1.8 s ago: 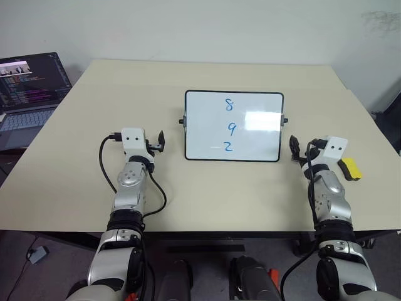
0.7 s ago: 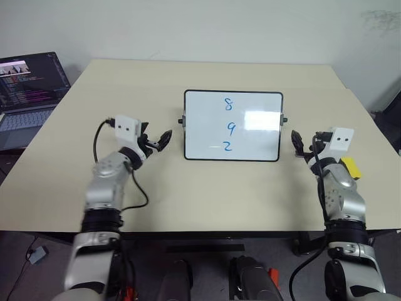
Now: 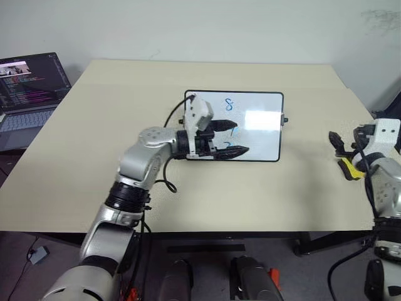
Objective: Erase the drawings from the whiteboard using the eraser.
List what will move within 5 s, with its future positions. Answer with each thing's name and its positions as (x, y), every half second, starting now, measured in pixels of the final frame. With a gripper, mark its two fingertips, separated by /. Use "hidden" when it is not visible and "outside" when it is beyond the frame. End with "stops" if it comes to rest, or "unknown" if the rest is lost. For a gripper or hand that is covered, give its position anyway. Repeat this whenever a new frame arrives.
yellow and black eraser: (350, 169) (350, 169) (345, 166) (345, 166) (345, 165) (330, 144) (300, 120) (265, 106) (242, 103) (229, 100) (228, 104)
left gripper: (249, 149)/(237, 124) (260, 160)/(249, 135) (259, 159)/(248, 134) (256, 159)/(245, 134) (252, 156)/(239, 132) (230, 140)/(215, 118) (208, 130)/(190, 109) (195, 128)/(175, 109) (190, 127)/(170, 109) (193, 130)/(173, 113) (196, 132)/(176, 114)
right gripper: (330, 132)/(357, 127) (344, 158)/(368, 158) (341, 161)/(362, 158) (338, 164)/(356, 159) (341, 166)/(350, 159) (327, 146)/(336, 140) (296, 123)/(306, 117) (260, 110)/(270, 102) (237, 108)/(247, 98) (226, 106)/(235, 96) (225, 109)/(233, 99)

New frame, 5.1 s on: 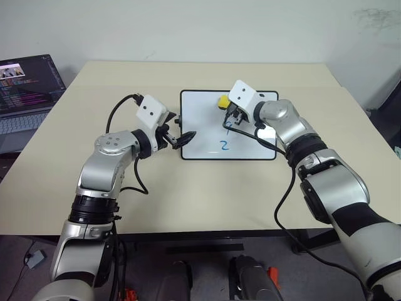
yellow and black eraser: (229, 105) (239, 105) (230, 106) (220, 106) (221, 103) (232, 100) (219, 102) (217, 100) (230, 97) (217, 103) (245, 107)
right gripper: (226, 110)/(234, 100) (236, 111)/(244, 100) (227, 112)/(235, 101) (217, 111)/(224, 101) (218, 109)/(225, 98) (229, 106)/(236, 95) (216, 107)/(223, 97) (214, 105)/(221, 95) (227, 103)/(234, 92) (213, 108)/(221, 98) (243, 113)/(249, 101)

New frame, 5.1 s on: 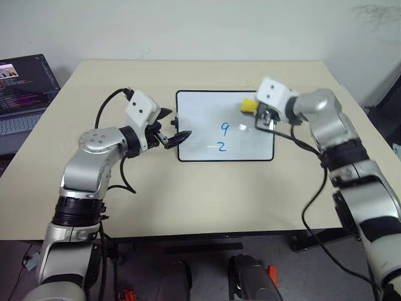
yellow and black eraser: (253, 107) (264, 131) (266, 126) (262, 113) (259, 105) (258, 108) (248, 118) (237, 117) (232, 127) (235, 125) (237, 121)
left gripper: (192, 131)/(173, 111) (188, 149)/(172, 127) (187, 149)/(172, 127) (188, 148)/(172, 126) (189, 147)/(173, 126) (189, 148)/(173, 126) (191, 150)/(175, 128) (195, 152)/(178, 130) (197, 155)/(180, 133) stops
right gripper: (252, 114)/(257, 101) (263, 137)/(267, 125) (265, 132)/(268, 120) (260, 119)/(264, 107) (256, 112)/(262, 99) (255, 115)/(261, 102) (246, 123)/(251, 111) (235, 122)/(240, 111) (231, 133)/(234, 121) (234, 131)/(238, 119) (236, 126)/(240, 114)

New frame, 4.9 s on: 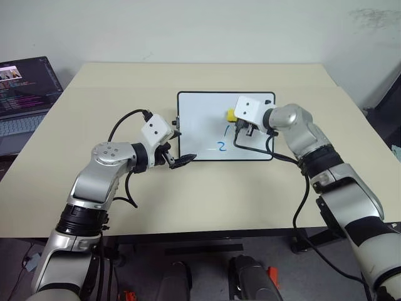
yellow and black eraser: (238, 117) (232, 137) (239, 115) (234, 132) (239, 122) (263, 131) (267, 125) (265, 111) (260, 110) (258, 112) (252, 121)
left gripper: (197, 155)/(182, 134) (198, 154)/(182, 133) (199, 154)/(183, 132) (199, 154)/(183, 132) (199, 154)/(183, 132) (182, 152)/(166, 130) (177, 151)/(161, 129) (176, 151)/(161, 129) (177, 151)/(162, 129) (177, 151)/(162, 129) (181, 157)/(168, 133)
right gripper: (237, 122)/(241, 110) (231, 142)/(235, 130) (237, 121)/(242, 109) (233, 137)/(237, 125) (237, 128)/(242, 116) (262, 136)/(265, 124) (265, 130)/(268, 118) (263, 117)/(267, 104) (258, 116)/(262, 103) (255, 117)/(260, 105) (250, 126)/(254, 114)

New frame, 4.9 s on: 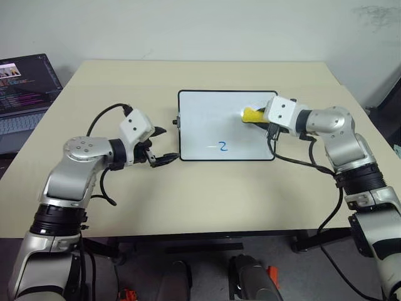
yellow and black eraser: (255, 117) (240, 137) (233, 145) (232, 145) (231, 145) (234, 142) (232, 148) (231, 147) (234, 149) (235, 147) (271, 115)
left gripper: (180, 155)/(167, 131) (185, 164)/(172, 140) (187, 168)/(175, 145) (188, 168)/(176, 145) (189, 169)/(177, 145) (190, 167)/(178, 144) (191, 167)/(179, 143) (191, 166)/(179, 143) (191, 166)/(180, 142) (193, 165)/(181, 142) (205, 165)/(194, 141)
right gripper: (253, 122)/(257, 110) (239, 142)/(241, 130) (233, 150)/(235, 138) (232, 150)/(234, 138) (231, 150)/(233, 139) (233, 148)/(236, 136) (232, 154)/(234, 142) (231, 153)/(233, 141) (234, 155)/(236, 143) (235, 153)/(237, 141) (268, 120)/(276, 110)

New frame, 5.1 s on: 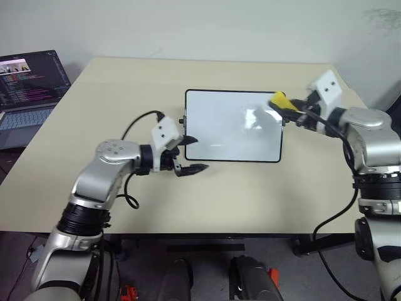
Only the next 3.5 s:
yellow and black eraser: (283, 105) (336, 150) (341, 158) (338, 164) (338, 164) (335, 162) hidden (338, 164)
left gripper: (209, 166)/(198, 140) (236, 183)/(230, 156) (236, 182)/(230, 154) (244, 180)/(237, 152) (243, 172)/(235, 145) (229, 145)/(216, 120) (192, 131)/(168, 117) (165, 121)/(132, 118)
right gripper: (279, 110)/(289, 100) (333, 153)/(343, 149) (338, 159)/(347, 156) (334, 165)/(346, 161) (329, 160)/(351, 155) (324, 130)/(350, 123) (309, 129)/(334, 126) (296, 129)/(320, 130)

